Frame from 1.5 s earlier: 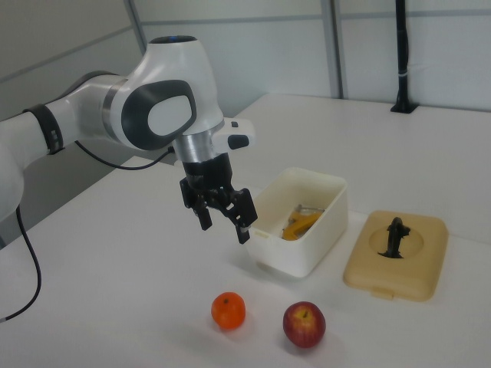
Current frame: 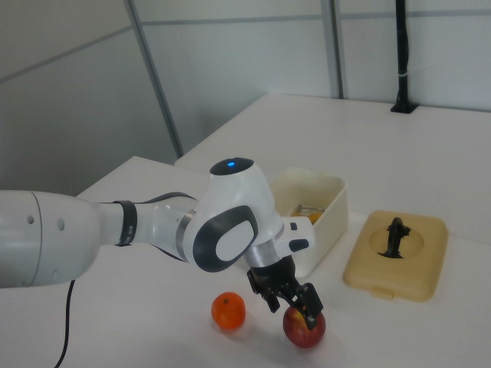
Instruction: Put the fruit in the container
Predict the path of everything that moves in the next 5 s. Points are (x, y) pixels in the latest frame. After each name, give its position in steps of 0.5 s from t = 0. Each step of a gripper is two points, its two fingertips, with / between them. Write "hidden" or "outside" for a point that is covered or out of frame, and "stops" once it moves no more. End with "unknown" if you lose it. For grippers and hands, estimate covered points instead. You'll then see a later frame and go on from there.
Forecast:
red apple: (304, 325) (308, 319) (310, 307) (300, 273) (291, 239) (290, 231) (293, 236) (295, 241) stops
orange: (229, 311) (229, 311) (229, 311) (229, 311) (229, 311) (229, 311) (229, 311) (229, 307) (229, 288) (230, 270) (245, 246)
gripper: (312, 324)/(278, 309) (322, 335)/(289, 321) (325, 306)/(295, 292) (304, 232)/(279, 213) (292, 225)/(273, 206) (290, 217)/(271, 197) (251, 238)/(226, 224) (237, 283)/(211, 272) (242, 310)/(215, 302) (241, 295)/(219, 287) (250, 225)/(230, 212)

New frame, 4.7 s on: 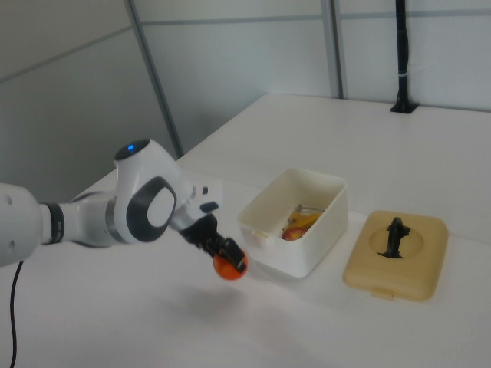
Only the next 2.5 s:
orange: (230, 263) (253, 237) (269, 221) (265, 237) stops
gripper: (242, 270)/(221, 262) (261, 217)/(243, 202) (281, 228)/(265, 213) (284, 221)/(265, 202) (258, 237)/(235, 222) (247, 253)/(219, 241)

